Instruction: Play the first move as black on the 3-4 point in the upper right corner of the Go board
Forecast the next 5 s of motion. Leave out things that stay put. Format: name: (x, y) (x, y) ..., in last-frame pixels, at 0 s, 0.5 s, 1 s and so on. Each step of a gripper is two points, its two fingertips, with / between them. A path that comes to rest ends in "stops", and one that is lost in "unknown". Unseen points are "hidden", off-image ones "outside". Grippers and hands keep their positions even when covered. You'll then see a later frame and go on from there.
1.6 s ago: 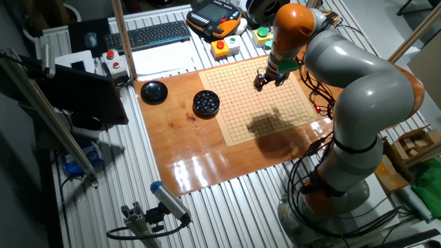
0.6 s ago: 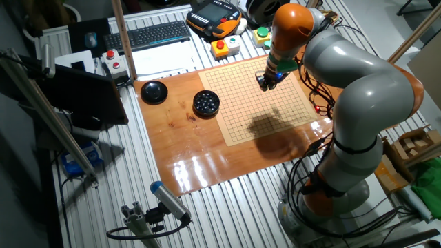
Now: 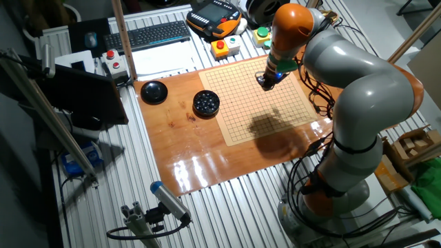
gripper: (265, 89)/(265, 89) (260, 91)/(260, 91) (255, 95)/(255, 95) (252, 95)/(252, 95) (250, 94)/(250, 94) (244, 95)/(244, 95) (242, 98)/(242, 98) (242, 98)/(242, 98) (242, 98)/(242, 98) (241, 98)/(241, 98) (232, 99)/(232, 99)

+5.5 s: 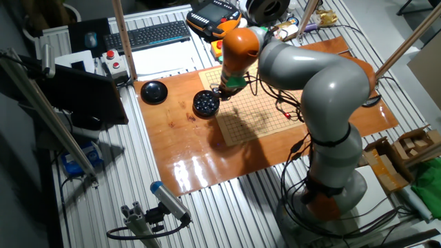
gripper: (224, 99)/(224, 99) (218, 99)/(218, 99) (213, 100)/(213, 100) (212, 100)/(212, 100) (212, 100)/(212, 100) (212, 100)/(212, 100) (204, 99)/(204, 99) (202, 98)/(202, 98) stops

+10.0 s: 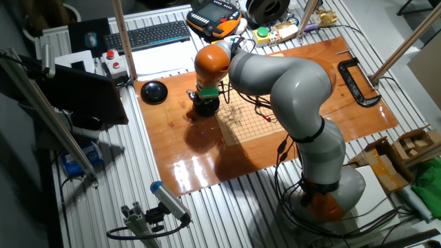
gripper: (199, 102)/(204, 101) (200, 102)/(203, 101) (200, 102)/(203, 102) (200, 102)/(203, 102) (201, 102)/(202, 102) (201, 102)/(201, 102) (202, 102)/(202, 101) (204, 98)/(204, 98) (211, 93)/(212, 93) (220, 92)/(220, 92) (224, 92)/(224, 92)

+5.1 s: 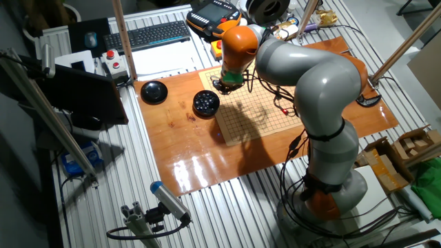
black Go stone: hidden hidden hidden hidden (245, 85) (245, 85) (247, 85) (248, 84) (250, 80) (254, 75) (258, 73)
gripper: (224, 92)/(224, 92) (223, 93)/(224, 93) (224, 92)/(224, 92) (229, 88)/(229, 88) (238, 85)/(238, 85) (246, 83)/(246, 83) (246, 84)/(246, 84) (246, 84)/(246, 84) (248, 79)/(248, 79) (252, 73)/(252, 74) (256, 72)/(257, 72)

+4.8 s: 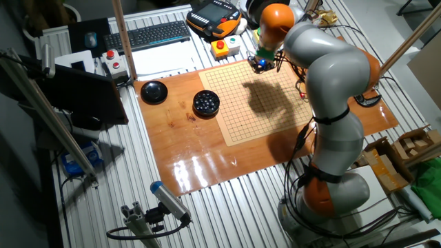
black Go stone: (257, 73) (259, 73) (259, 72) (260, 72) (265, 67) (268, 65) stops
gripper: (255, 72)/(255, 72) (257, 72)/(257, 72) (257, 72)/(257, 72) (257, 72)/(257, 72) (263, 64)/(263, 64) (266, 64)/(266, 64) stops

